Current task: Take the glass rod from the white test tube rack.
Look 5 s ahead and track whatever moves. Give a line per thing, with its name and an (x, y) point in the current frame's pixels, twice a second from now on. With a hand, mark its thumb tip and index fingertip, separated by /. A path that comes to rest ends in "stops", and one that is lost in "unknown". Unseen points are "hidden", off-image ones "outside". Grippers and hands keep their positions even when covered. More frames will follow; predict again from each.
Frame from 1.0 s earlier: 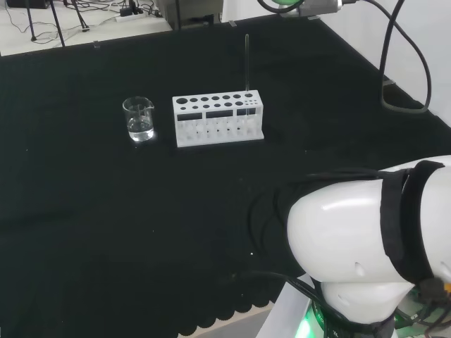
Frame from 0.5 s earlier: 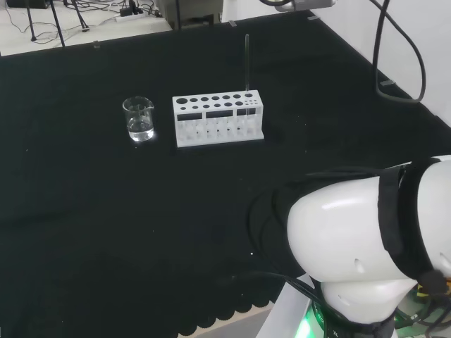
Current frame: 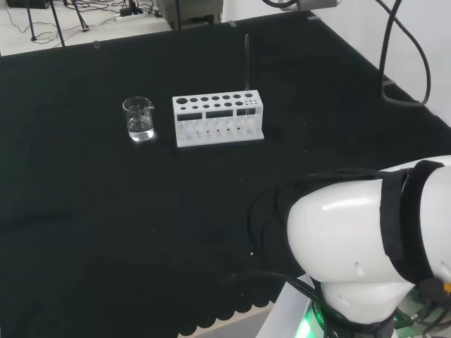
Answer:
five-fingered robot hand: outside outside outside outside outside outside outside (235, 17)/(231, 22) (237, 25)/(233, 29) (239, 35)/(235, 37) (242, 44)/(237, 46)

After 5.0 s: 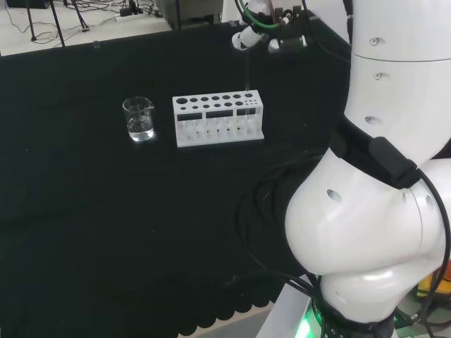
clear glass rod: (247, 83) (247, 83) (249, 83) (249, 83) (248, 83) (248, 83) (248, 81) (249, 78) (249, 65) (250, 46) (250, 30)
five-fingered robot hand: (242, 44)/(237, 46) (245, 48)/(239, 49) (248, 46)/(242, 48) (250, 49)/(244, 51) (247, 52)/(241, 54) (248, 54)/(243, 56) (249, 53)/(245, 54) (251, 50)/(247, 52) (253, 38)/(248, 40) (254, 19)/(250, 21) (256, 5)/(251, 6)

